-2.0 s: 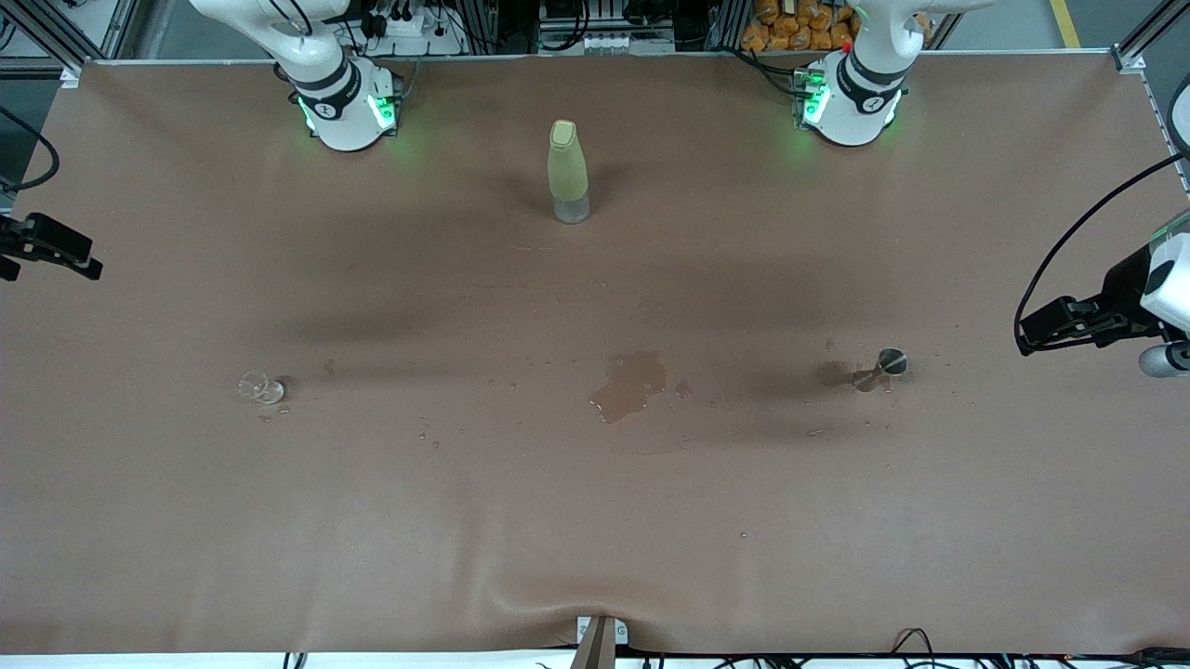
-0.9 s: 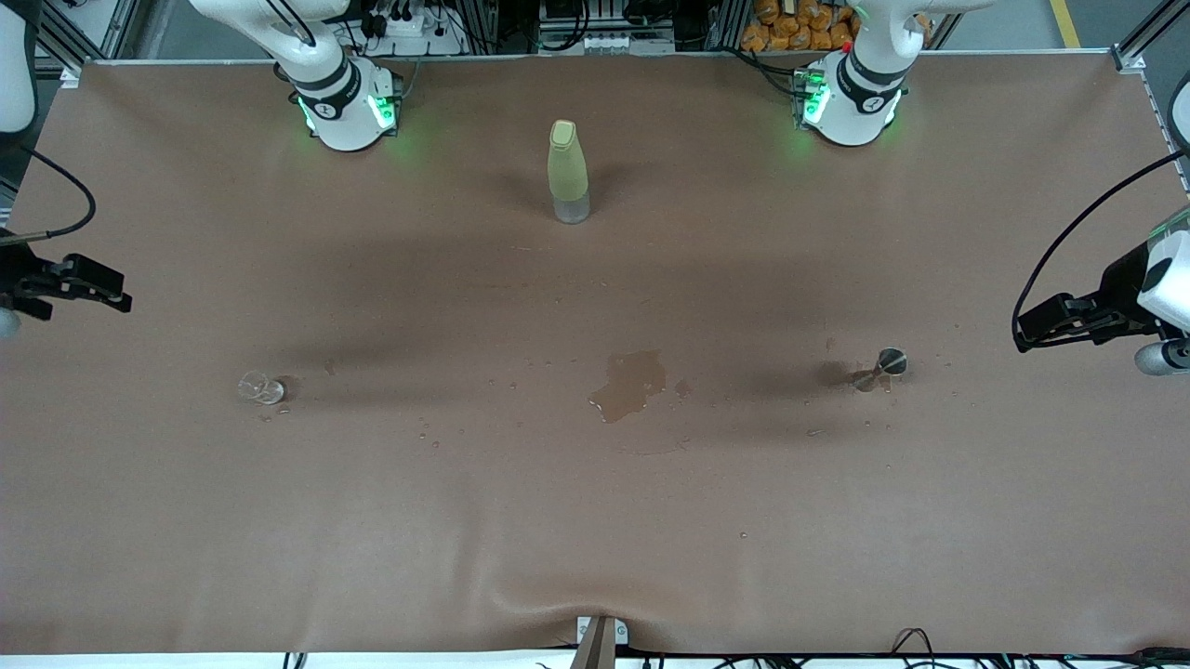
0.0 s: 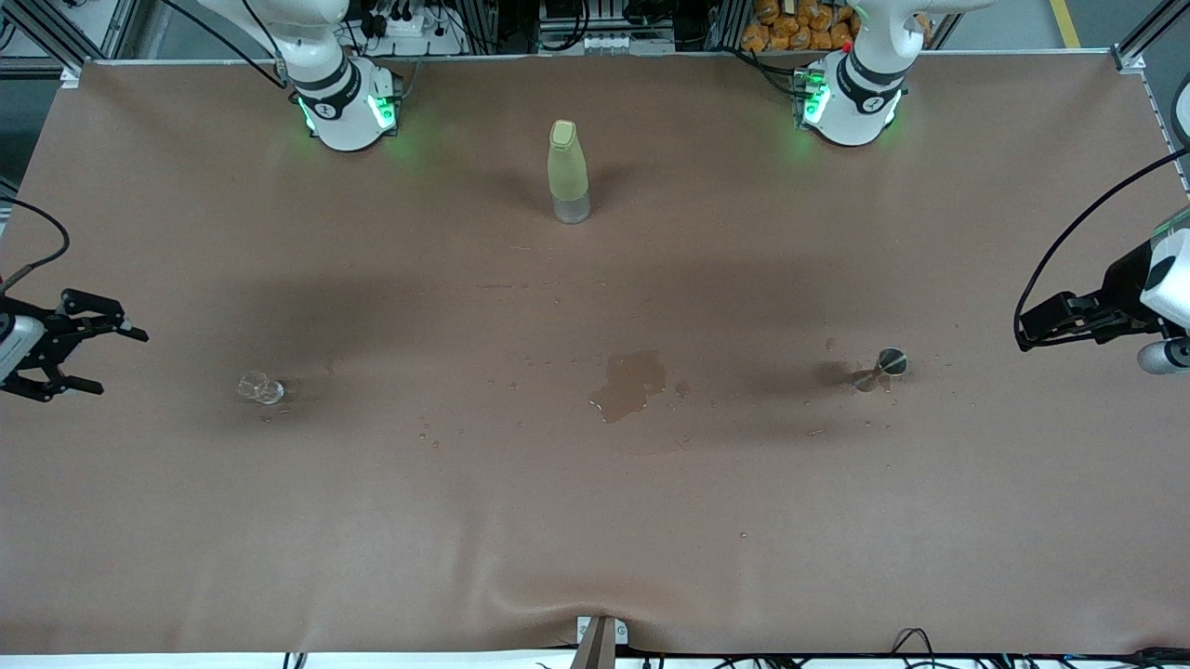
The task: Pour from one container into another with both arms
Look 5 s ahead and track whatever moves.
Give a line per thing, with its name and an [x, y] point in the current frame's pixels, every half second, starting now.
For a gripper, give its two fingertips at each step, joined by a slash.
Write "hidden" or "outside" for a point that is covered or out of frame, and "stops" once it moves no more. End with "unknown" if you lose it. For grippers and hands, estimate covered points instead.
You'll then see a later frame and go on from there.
small clear glass beaker: [260, 388] [260, 388] [260, 388] [260, 388] [260, 388] [260, 389] [259, 392] [253, 399] [283, 419] [337, 440] [371, 447]
robot's left gripper: [1022, 346]/[1092, 338] [1038, 336]/[1107, 351] [1023, 341]/[1070, 378] [991, 331]/[1016, 383] [966, 327]/[974, 386] [939, 328]/[940, 381] [909, 333]/[909, 382] [882, 340]/[883, 387] [873, 344]/[874, 392] [870, 344]/[871, 392] [867, 354]/[868, 384]
robot's right gripper: [103, 387]/[144, 338] [129, 404]/[157, 352] [183, 420]/[203, 369] [225, 407]/[240, 359] [247, 418]/[263, 371] [256, 416]/[271, 373] [265, 410]/[273, 384] [253, 417]/[261, 391] [284, 431]/[291, 403] [348, 458]/[353, 428] [379, 466]/[385, 435]

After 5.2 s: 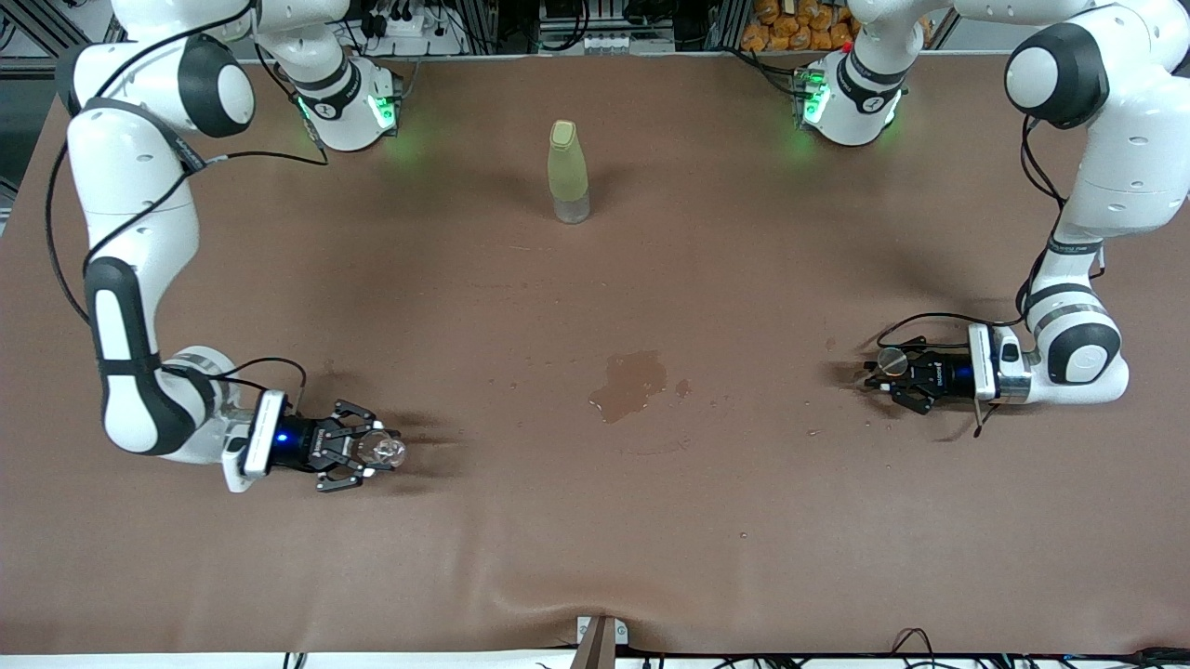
small clear glass beaker: [381, 450] [414, 444] [446, 438] [476, 413] [505, 366] [528, 330] [533, 327] [541, 337] [547, 342] [551, 344] [556, 346]
metal jigger: [881, 370] [830, 380] [779, 391] [703, 394] [622, 389] [571, 384] [559, 383] stops
robot's left gripper: [867, 361]/[868, 379] [857, 369]/[858, 380] [781, 385]/[781, 397] [686, 397]/[687, 409] [607, 391]/[607, 403] [561, 389]/[562, 401] [552, 388]/[553, 400] stops
robot's right gripper: [393, 467]/[399, 437] [433, 471]/[438, 440] [466, 461]/[470, 429] [492, 435]/[495, 403] [520, 383]/[526, 351] [544, 342]/[550, 311] [548, 344]/[554, 312] [555, 354]/[561, 324] [569, 346]/[573, 319] [573, 344]/[577, 319] [570, 354]/[576, 332]

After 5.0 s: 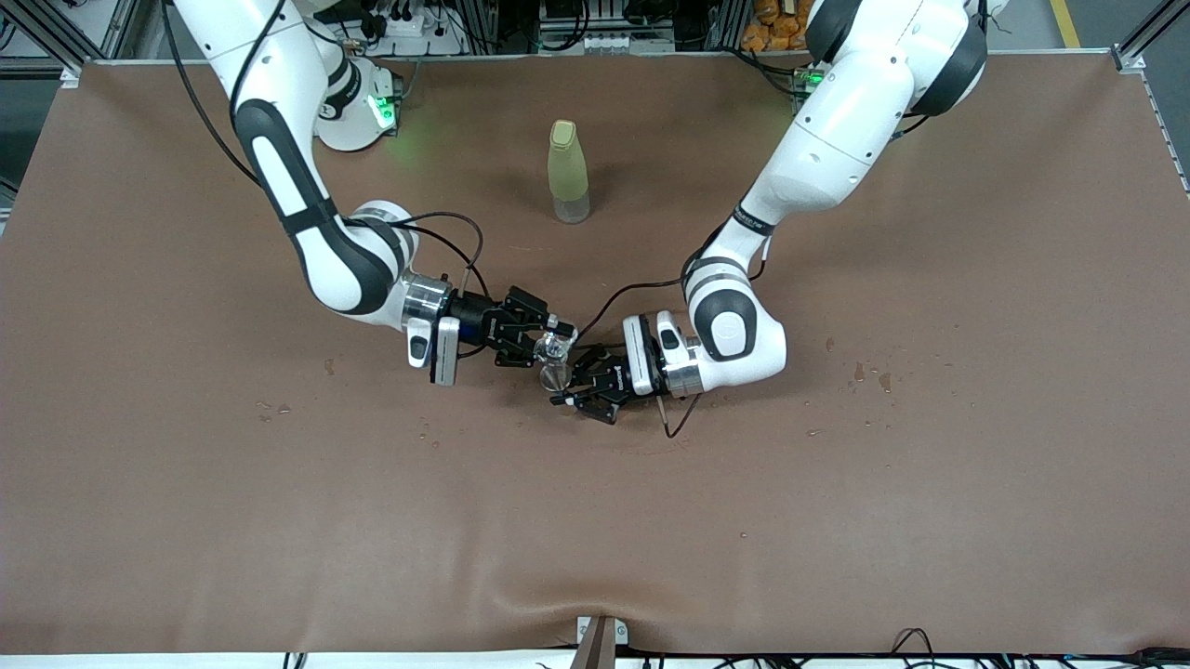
small clear glass beaker: [556, 346] [559, 347] [561, 348] [561, 350] [560, 353] [560, 355] [558, 358] [548, 365] [483, 390] [344, 417] [258, 399]
metal jigger: [556, 385] [556, 385] [556, 385] [556, 385] [556, 385] [556, 385] [556, 385] [562, 390] [607, 412] [712, 416] [827, 396]
robot's left gripper: [551, 390]/[552, 401] [550, 390]/[551, 401] [549, 390]/[551, 401] [549, 389]/[550, 401] [549, 390]/[550, 401] [549, 390]/[550, 401] [549, 390]/[550, 401] [550, 391]/[551, 402] [593, 420]/[596, 432] [702, 423]/[703, 435] [817, 392]/[817, 405]
robot's right gripper: [570, 354]/[576, 332] [572, 355]/[579, 336] [576, 352]/[582, 335] [577, 355]/[582, 341] [576, 357]/[581, 346] [575, 357]/[578, 352] [575, 357]/[575, 361] [571, 362]/[568, 371] [509, 398]/[515, 386] [339, 433]/[348, 407] [268, 422]/[276, 394]

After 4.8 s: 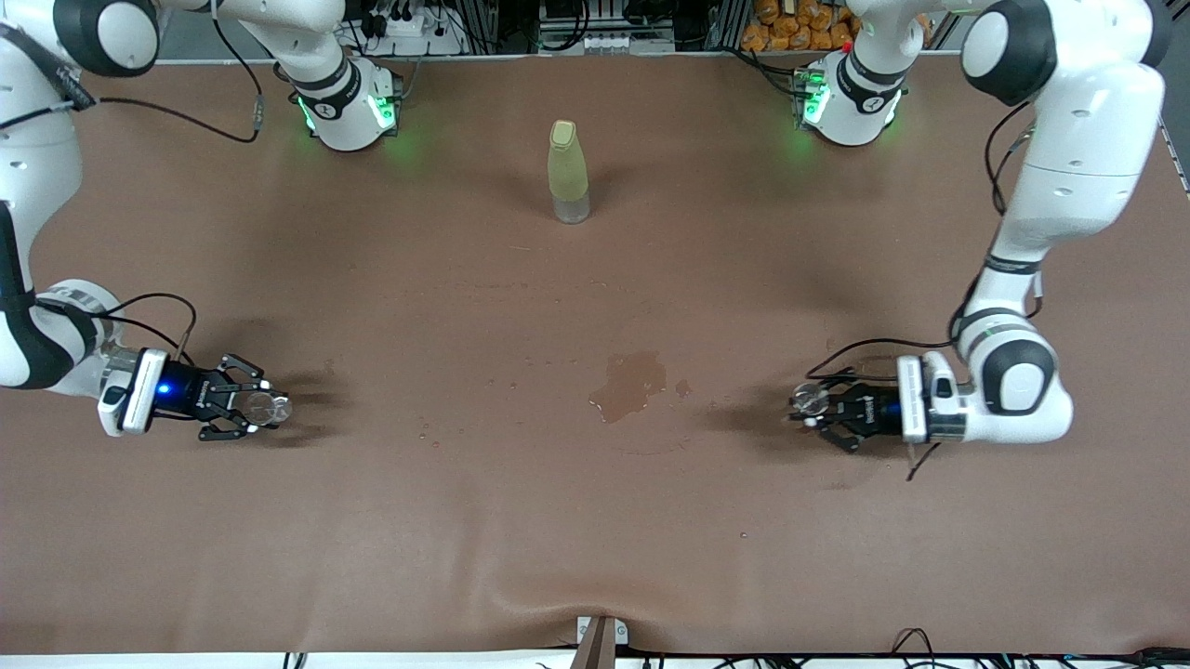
small clear glass beaker: [266, 407] [244, 382] [269, 372] stops
metal jigger: [801, 405] [877, 379] stops
robot's left gripper: [786, 403]/[786, 415] [868, 373]/[869, 385] [860, 367]/[860, 379] [862, 355]/[862, 392] [882, 349]/[883, 393] [968, 342]/[970, 390] [995, 339]/[999, 398] [1002, 327]/[1014, 396] [1015, 339]/[1057, 396] [1001, 360]/[1065, 376] [1001, 360]/[1072, 360]
robot's right gripper: [279, 426]/[287, 398] [256, 398]/[263, 372] [278, 385]/[283, 359] [257, 397]/[268, 349] [203, 411]/[215, 361] [150, 417]/[160, 362] [106, 388]/[129, 327] [96, 353]/[138, 304] [100, 302]/[160, 281] [42, 285]/[112, 284] [22, 262]/[98, 265]

